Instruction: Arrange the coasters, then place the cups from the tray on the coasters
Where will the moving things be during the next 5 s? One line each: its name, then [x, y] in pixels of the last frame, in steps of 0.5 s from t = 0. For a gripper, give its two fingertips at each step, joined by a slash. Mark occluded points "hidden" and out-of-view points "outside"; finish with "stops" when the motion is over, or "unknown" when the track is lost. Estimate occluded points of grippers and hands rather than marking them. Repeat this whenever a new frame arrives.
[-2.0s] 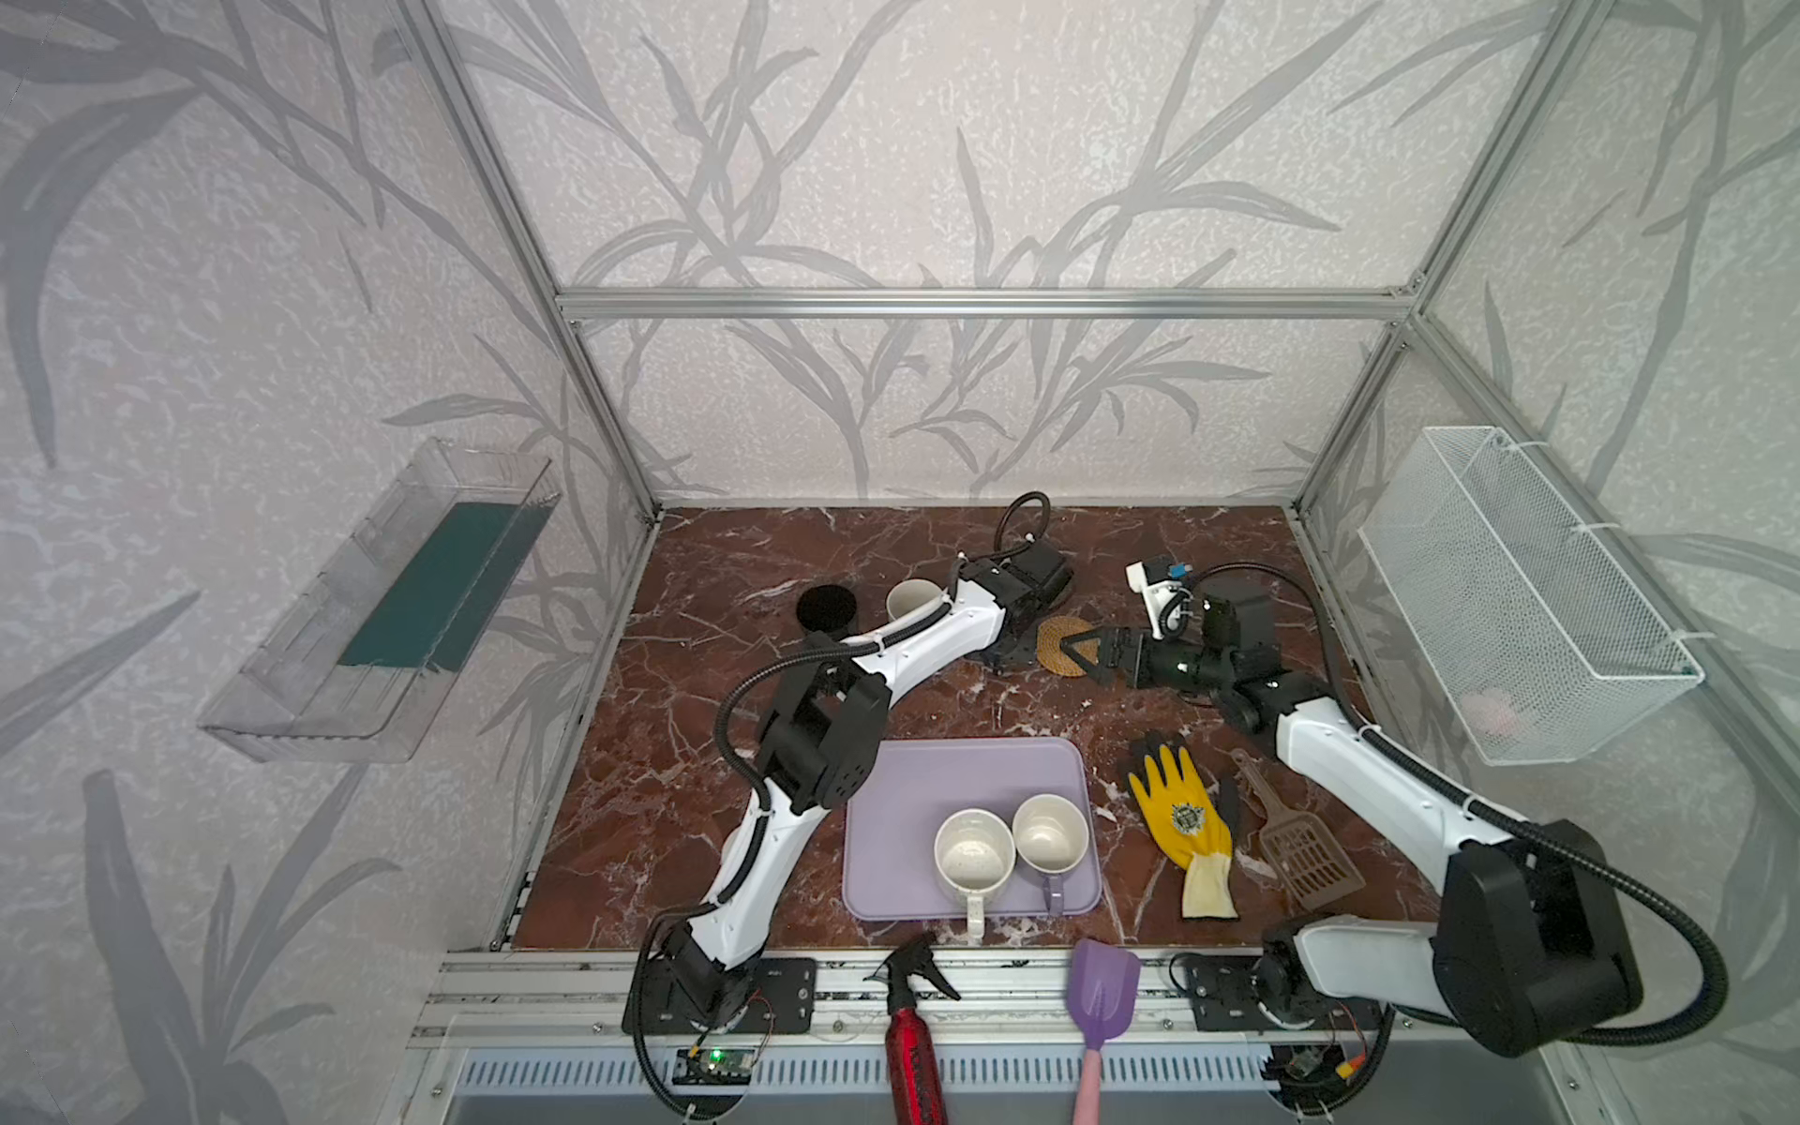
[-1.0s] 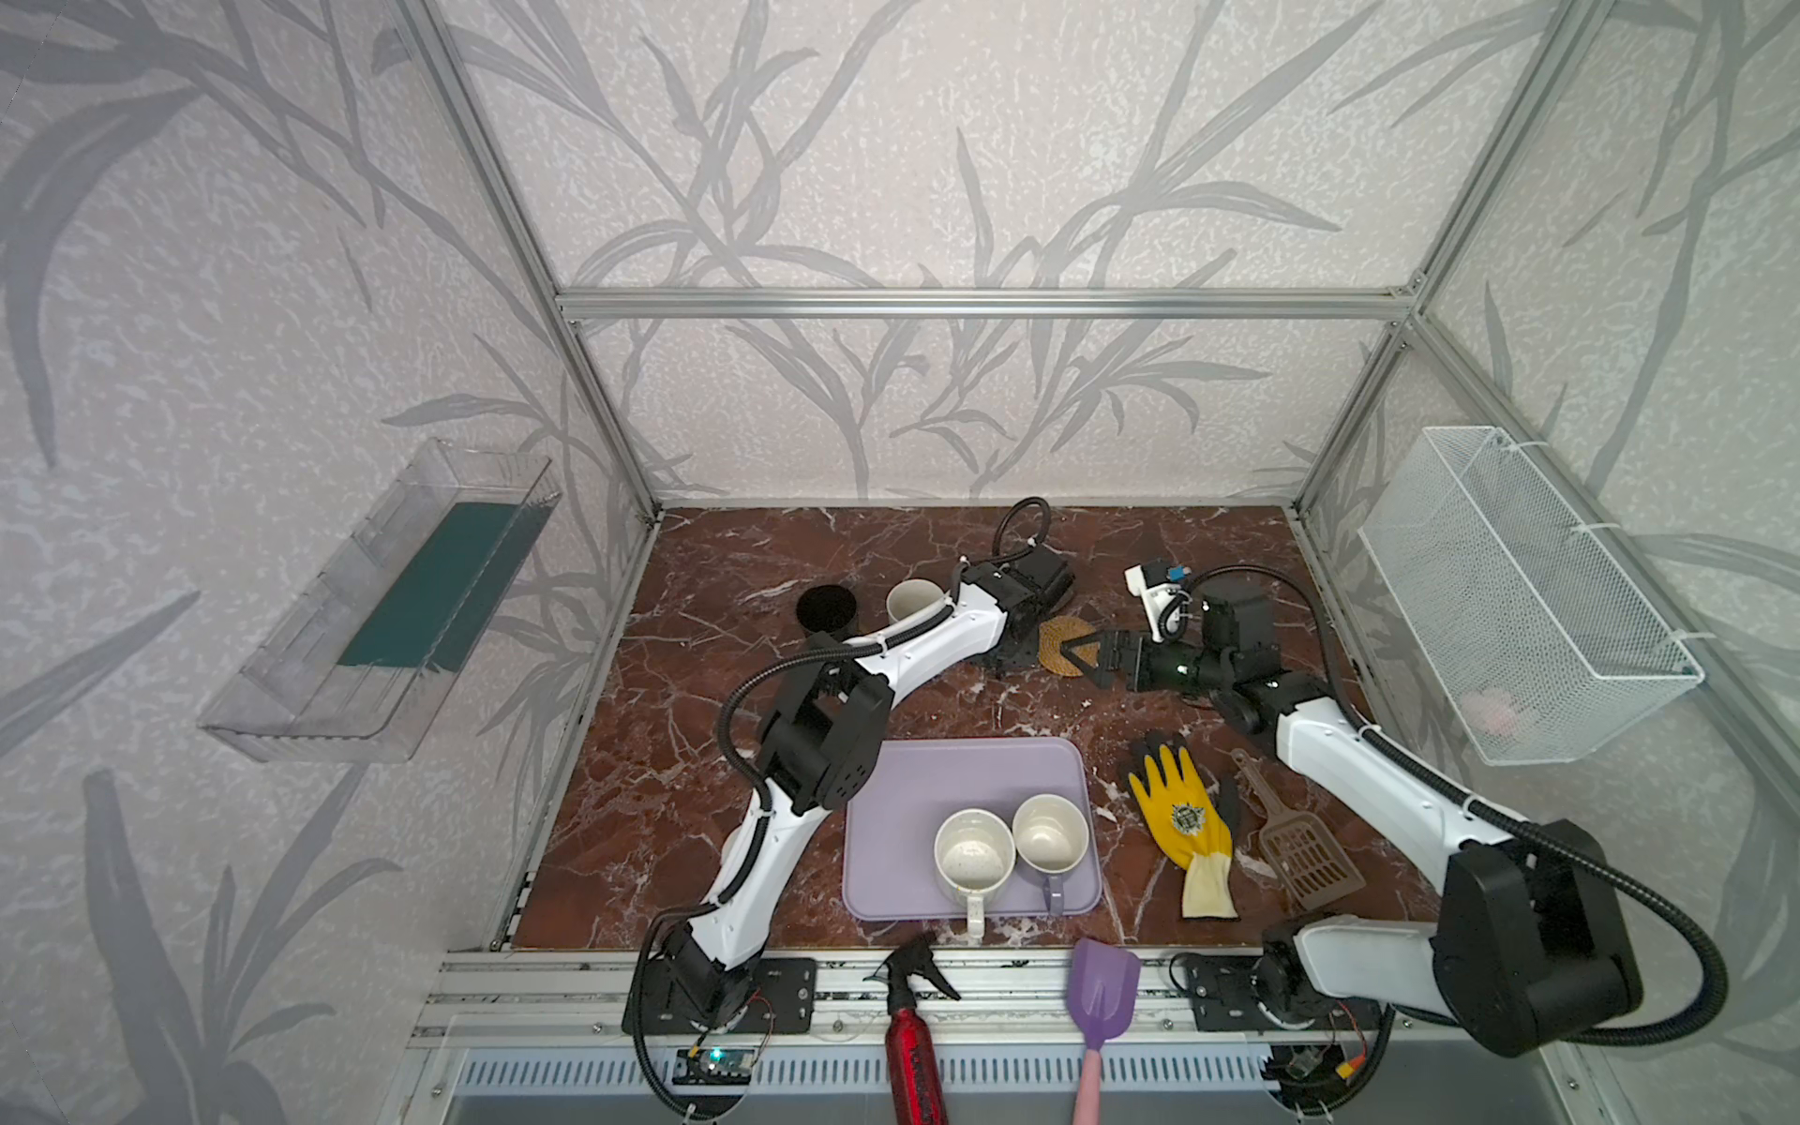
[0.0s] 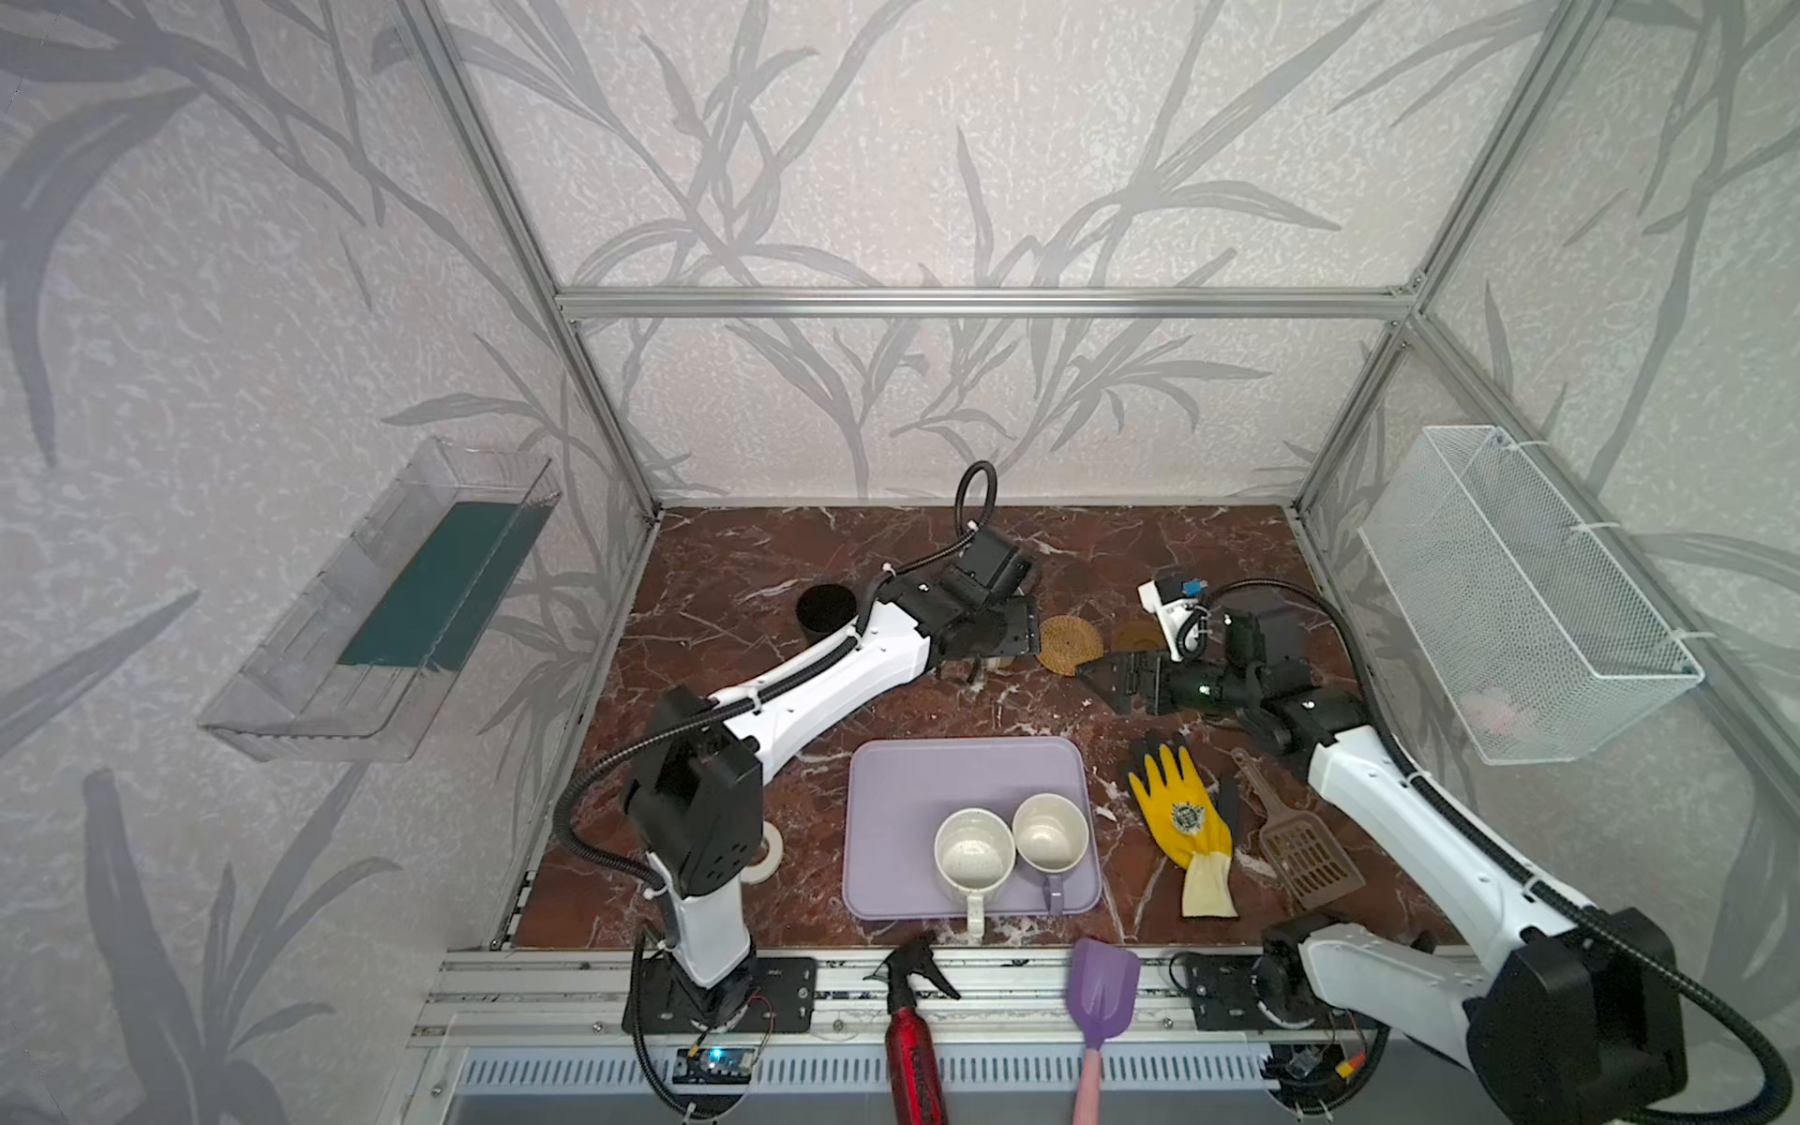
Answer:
white mug: [973, 858] [973, 858] [973, 858] [973, 858] [973, 854] [971, 845] [962, 832] [947, 826] [931, 821] [922, 810] [928, 789]
robot's left gripper: [979, 634]/[1033, 629] [938, 656]/[1013, 650] [902, 727]/[975, 722] [884, 773]/[954, 760] [870, 791]/[939, 775] [841, 808]/[910, 787] [815, 817]/[876, 789] [822, 822]/[879, 794] [827, 823]/[882, 793] [835, 811]/[886, 780] [847, 786]/[899, 750]
robot's right gripper: [1075, 673]/[1119, 667] [1039, 763]/[1091, 731] [1019, 853]/[1054, 818] [996, 919]/[1023, 885] [969, 942]/[1000, 903] [957, 923]/[985, 897] [958, 893]/[981, 876] [955, 871]/[968, 862] [950, 868]/[962, 858] [946, 855]/[959, 846] [949, 836]/[962, 827]

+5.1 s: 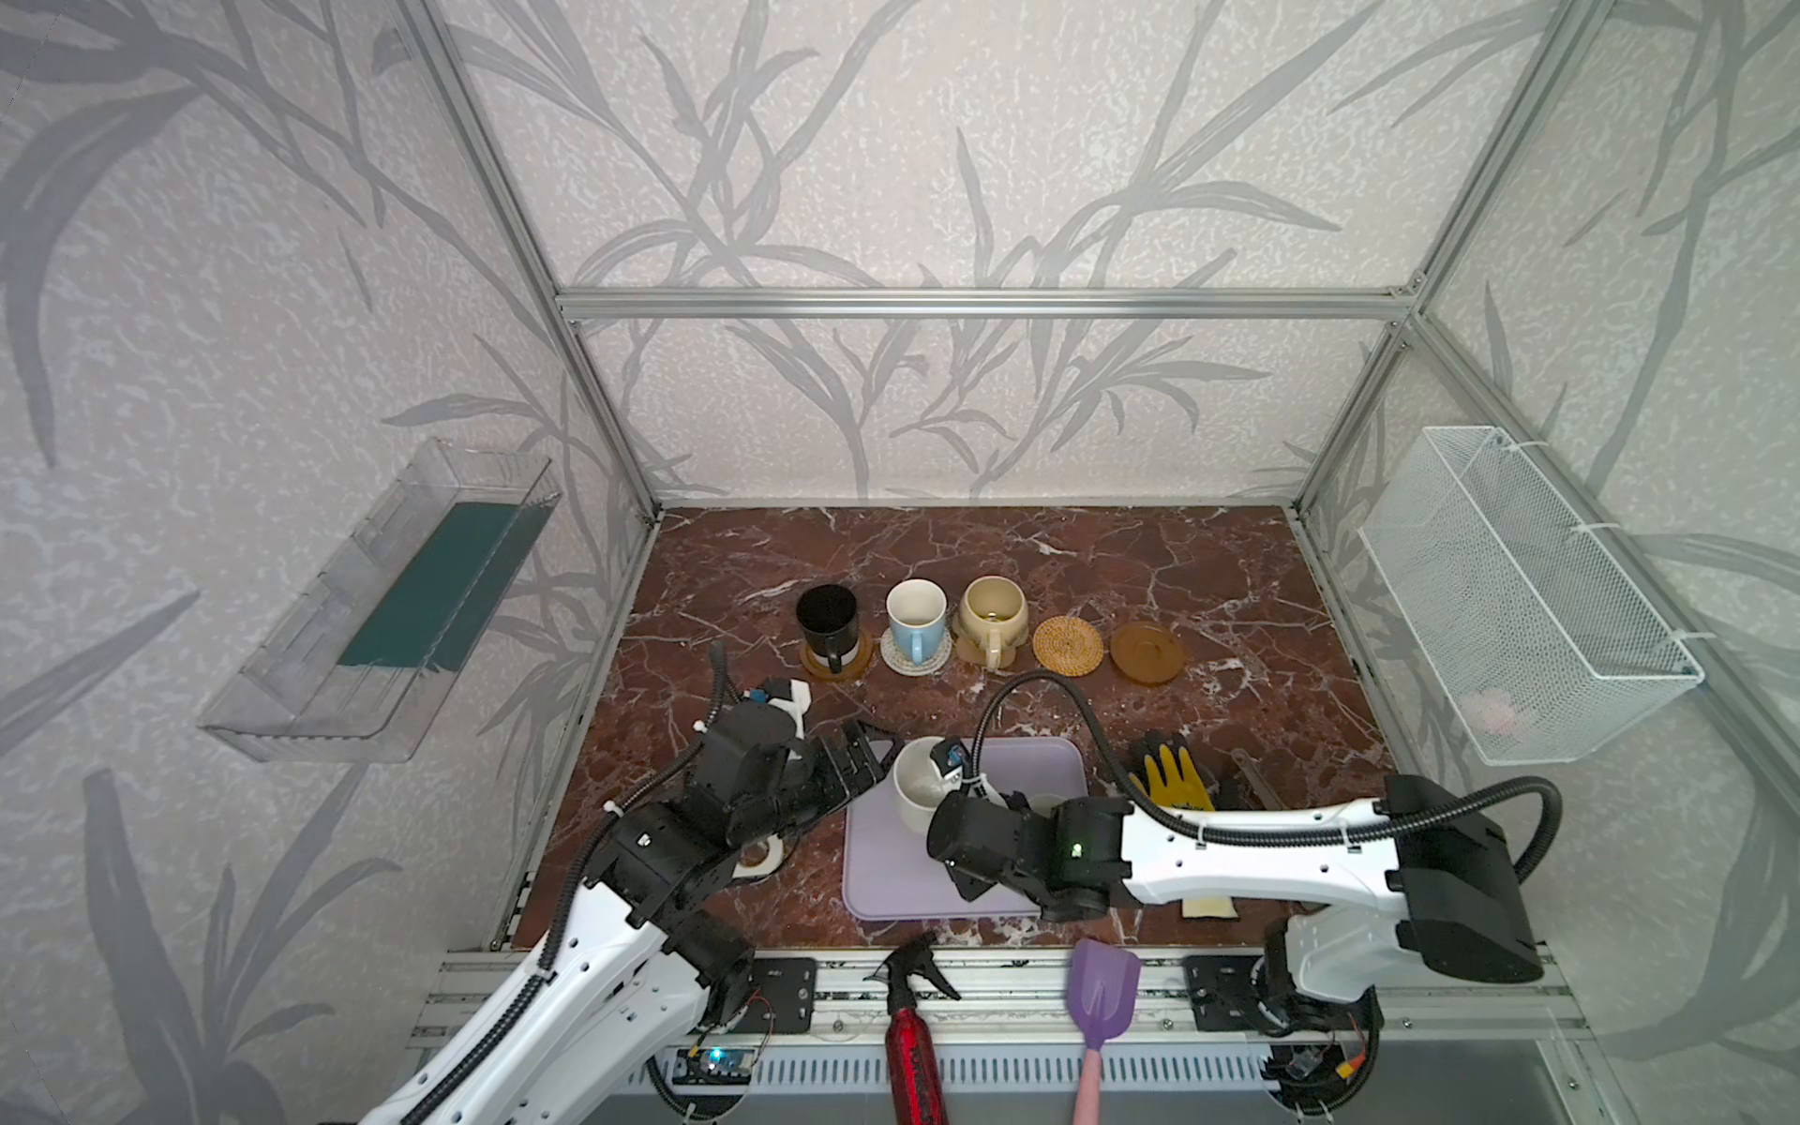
white mug: [931, 785] [950, 745] [989, 705] [1046, 684] [1091, 663] [1091, 633] [1079, 620] stops
robot's left gripper: [850, 779]/[901, 741] [862, 764]/[911, 723] [892, 727]/[940, 687] [939, 703]/[991, 668] [982, 670]/[1038, 640] [997, 657]/[1056, 629] [992, 645]/[1049, 617] [987, 644]/[1042, 616] [980, 652]/[1034, 623] [973, 657]/[1027, 628] [962, 657]/[1018, 627]
robot's right gripper: [950, 828]/[963, 820] [964, 788]/[977, 780] [1004, 749]/[1017, 743] [1059, 719]/[1073, 716] [1102, 694]/[1115, 692] [1101, 670]/[1114, 668] [1083, 640]/[1096, 638] [1078, 641]/[1091, 639] [1074, 646]/[1086, 646] [1059, 654]/[1095, 655] [1061, 640]/[1130, 639]

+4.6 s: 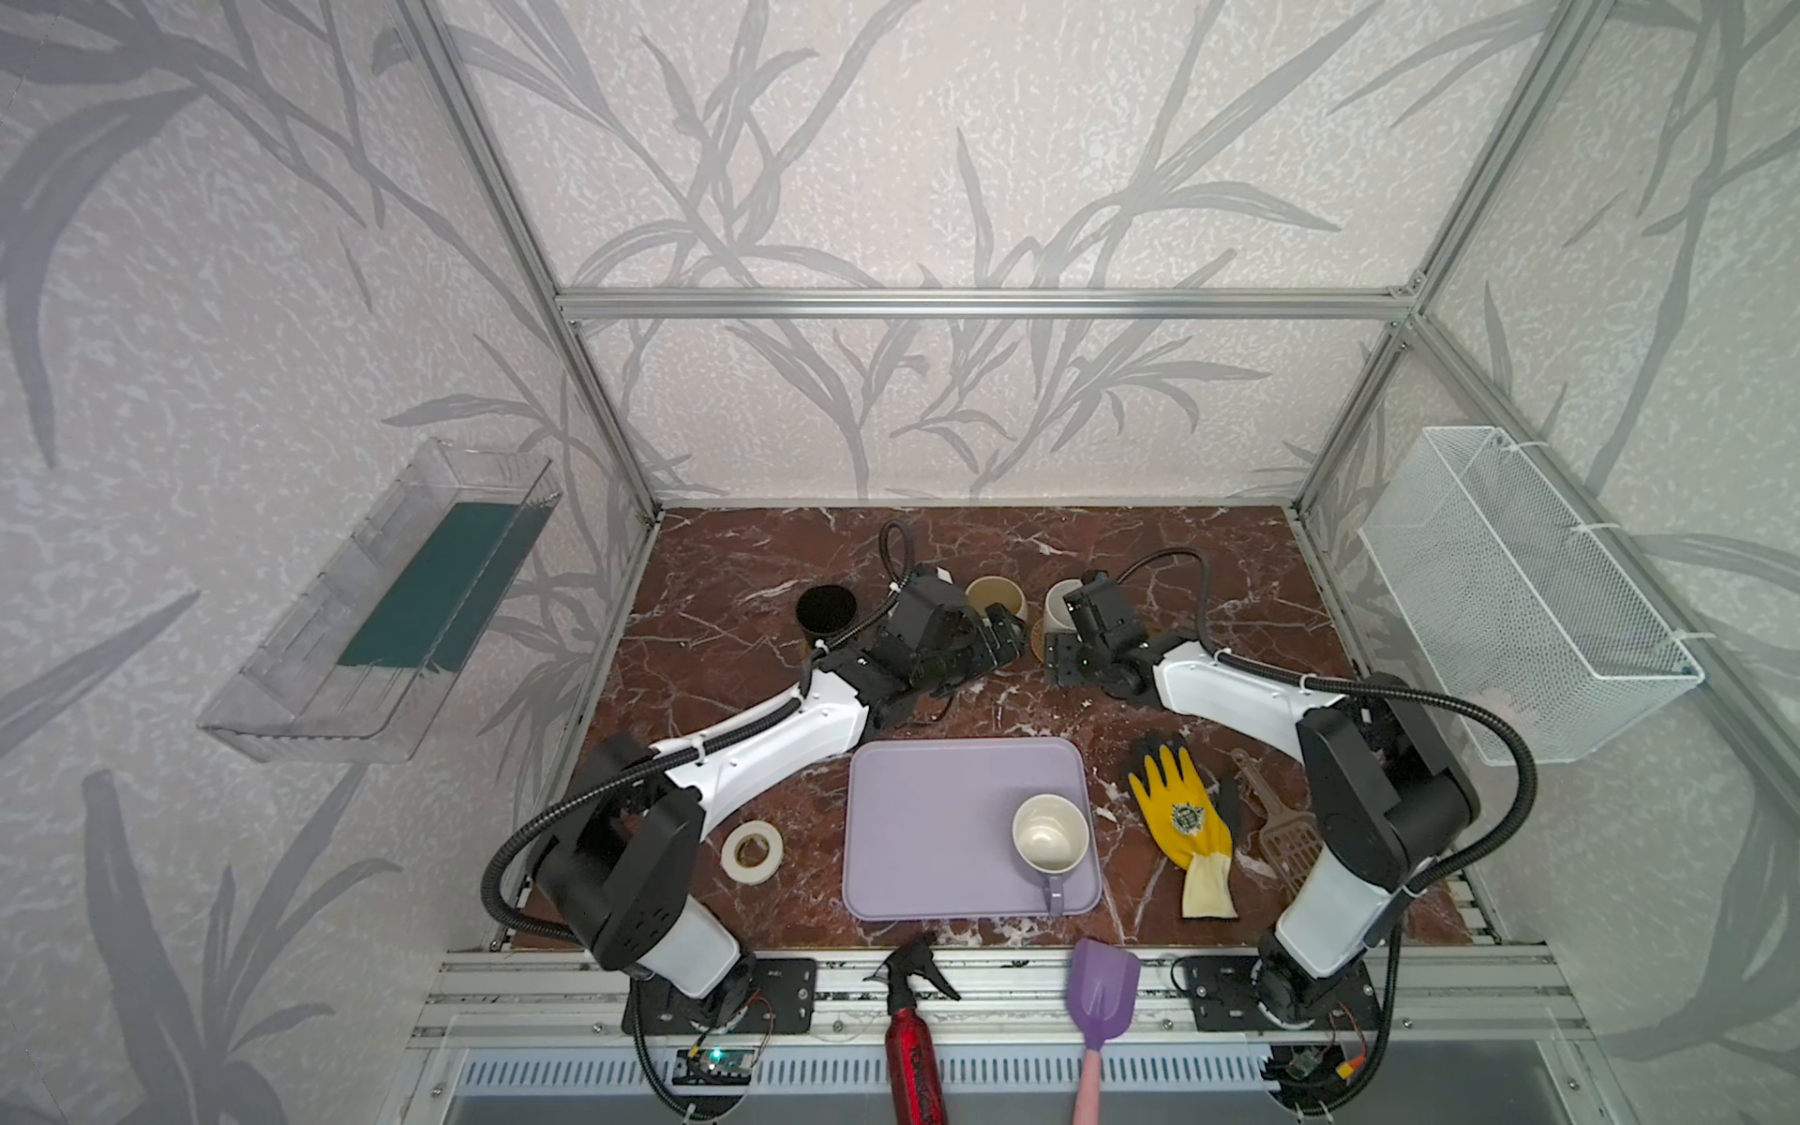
purple mug with white inside: [1049, 841] [1049, 841] [1049, 841] [1049, 841] [1049, 841] [1049, 840] [1045, 836] [1037, 831] [1036, 825] [1040, 795] [1057, 752]
robot's left gripper: [970, 658]/[1025, 628] [958, 656]/[1014, 626] [940, 668]/[998, 643] [937, 724]/[996, 701] [929, 753]/[990, 732] [914, 769]/[974, 747] [914, 787]/[969, 760] [917, 787]/[971, 758] [925, 782]/[976, 752] [933, 761]/[980, 728] [958, 752]/[1003, 715]
robot's right gripper: [1049, 654]/[1104, 656] [1074, 636]/[1144, 635] [1091, 692]/[1159, 680] [1063, 827]/[1125, 791] [1046, 890]/[1107, 841] [1043, 902]/[1092, 865] [1056, 885]/[1072, 873] [1058, 878]/[1067, 872] [1057, 877]/[1067, 870] [1053, 841]/[1064, 836] [1065, 797]/[1076, 793]

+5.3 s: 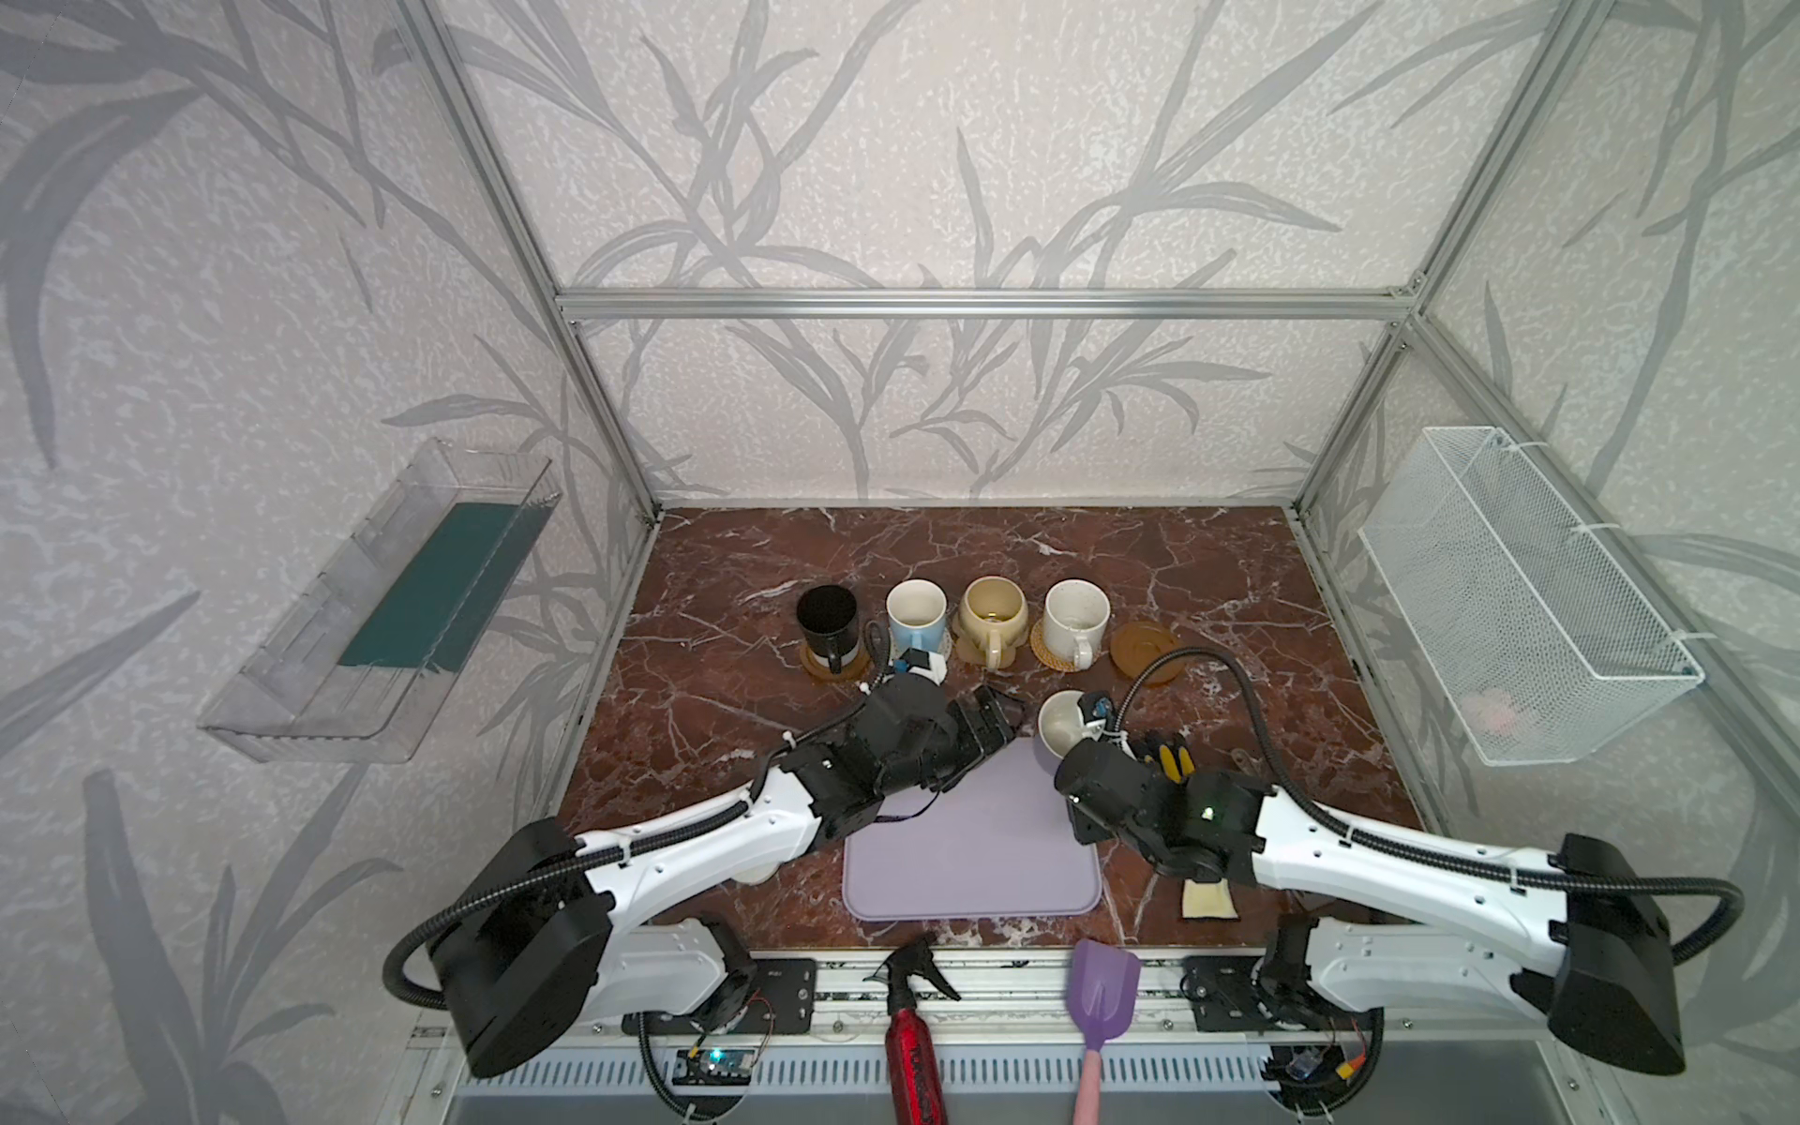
purple mug with white inside: [1072, 734] [1125, 702] [1147, 672] [1153, 643] stops
robot's left gripper: [985, 745]/[1029, 709] [1032, 701]/[1078, 667] [1070, 666]/[1122, 636] [1076, 659]/[1128, 632] [1076, 654]/[1127, 627] [1073, 660]/[1125, 634] [1073, 660]/[1125, 634] [1070, 660]/[1123, 633] [1060, 655]/[1120, 629] [890, 644]/[961, 632] [721, 693]/[796, 679]
robot's right gripper: [1080, 779]/[1092, 777] [1133, 745]/[1145, 744] [1151, 716]/[1163, 716] [1152, 677]/[1163, 678] [1150, 661]/[1161, 662] [1151, 658]/[1162, 658] [1152, 657]/[1163, 657] [1147, 658]/[1170, 659] [1137, 651]/[1194, 653] [1164, 643]/[1239, 646] [1193, 694]/[1255, 698]

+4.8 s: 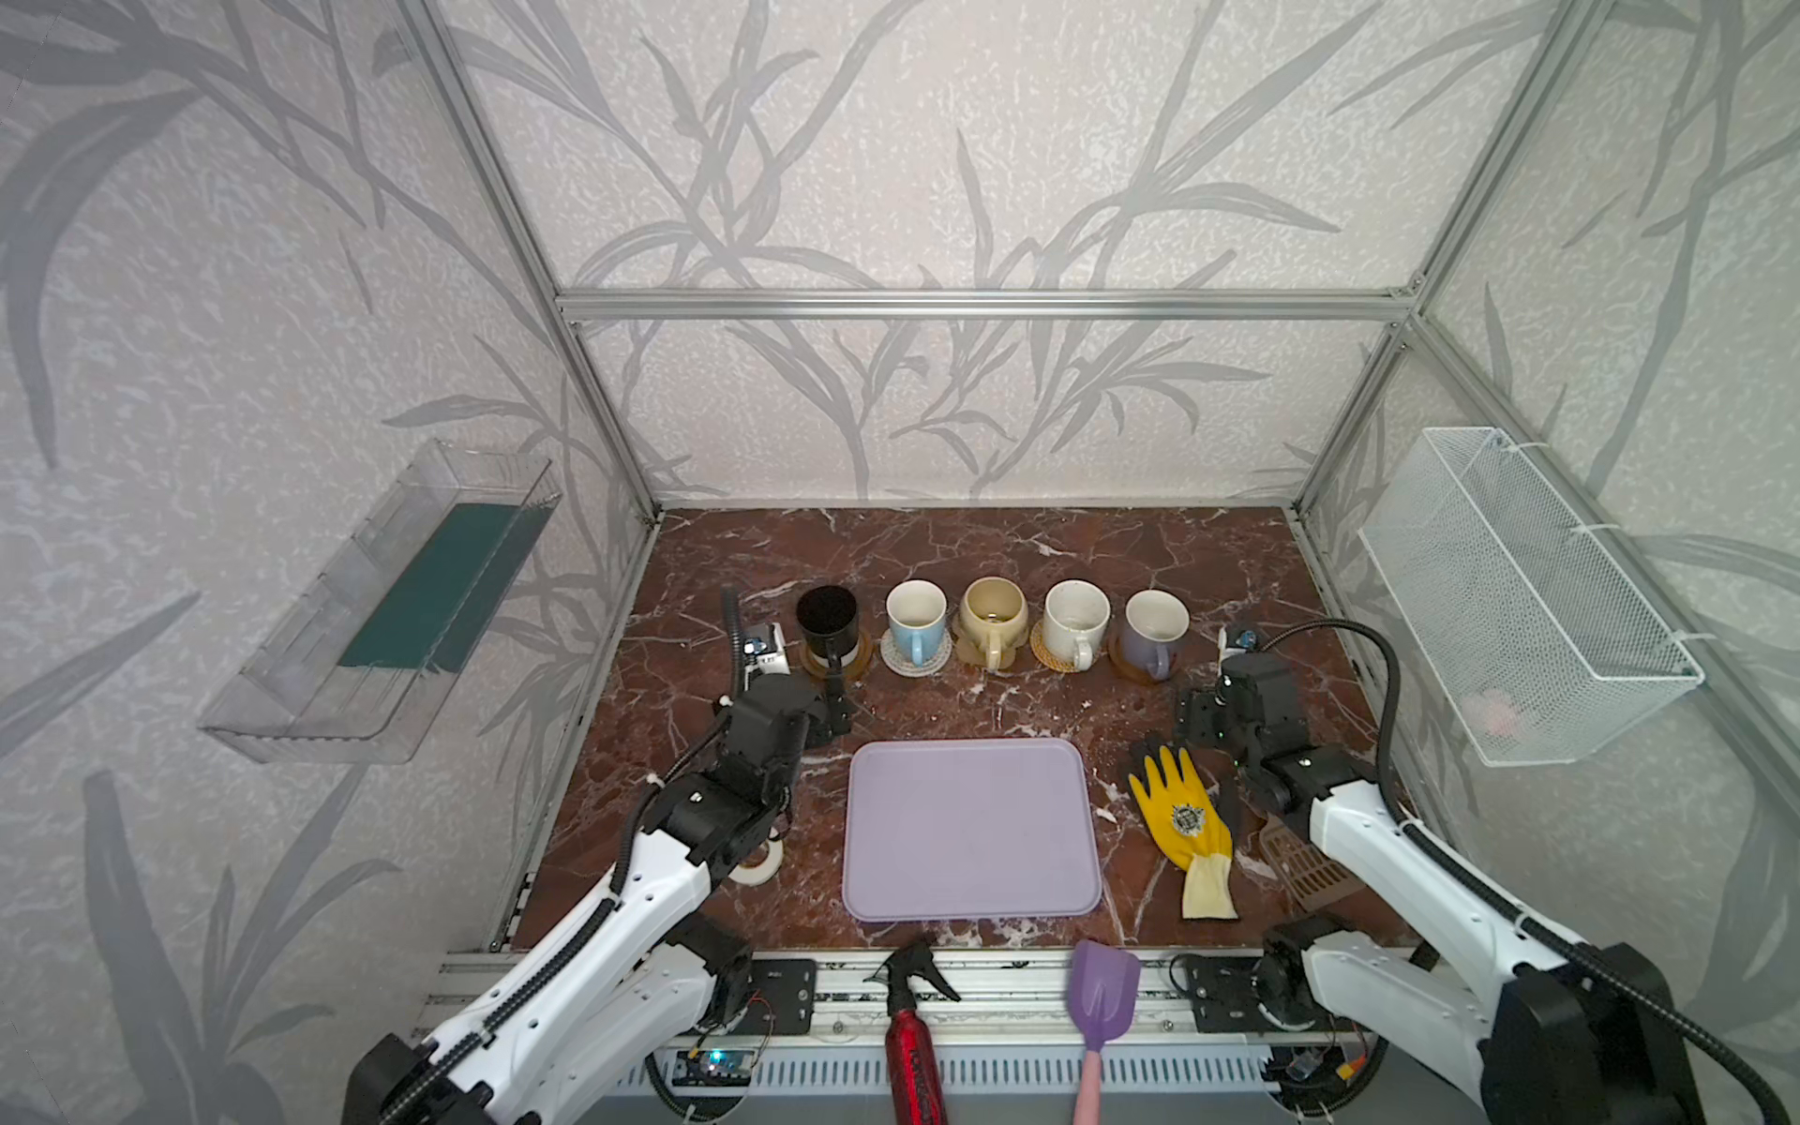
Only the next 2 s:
robot's left gripper: [756, 685]/[831, 673] [695, 687]/[771, 673] [696, 672]/[766, 659] [702, 658]/[771, 647] [706, 652]/[774, 643]
robot's right gripper: [1184, 691]/[1249, 695] [1193, 675]/[1255, 677] [1184, 659]/[1245, 659] [1165, 660]/[1235, 658] [1165, 659]/[1235, 658]

